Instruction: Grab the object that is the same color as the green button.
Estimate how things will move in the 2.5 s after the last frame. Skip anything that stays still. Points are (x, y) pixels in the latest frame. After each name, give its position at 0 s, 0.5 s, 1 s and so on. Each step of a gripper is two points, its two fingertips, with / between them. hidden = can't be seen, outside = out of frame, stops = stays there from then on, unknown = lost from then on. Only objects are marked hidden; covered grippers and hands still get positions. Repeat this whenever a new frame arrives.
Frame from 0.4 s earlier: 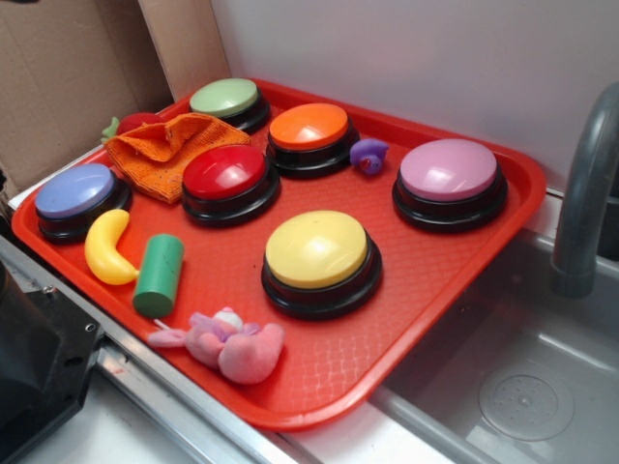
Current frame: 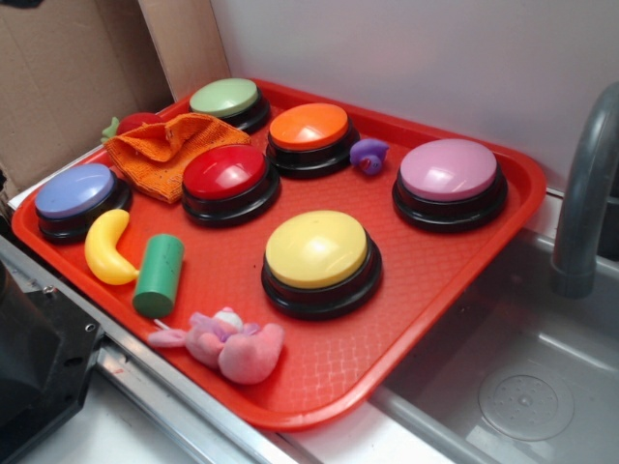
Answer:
green cylinder: (159, 276) (159, 276) (159, 276) (160, 276) (166, 280) (169, 282)
yellow toy banana: (106, 248) (106, 248) (106, 248) (108, 247) (118, 242) (122, 240)
robot's right gripper: outside/(36, 8) (20, 76)/(90, 70) (84, 187)/(160, 177) (124, 259)/(197, 250) (154, 290)/(227, 284) (160, 285)/(217, 282)

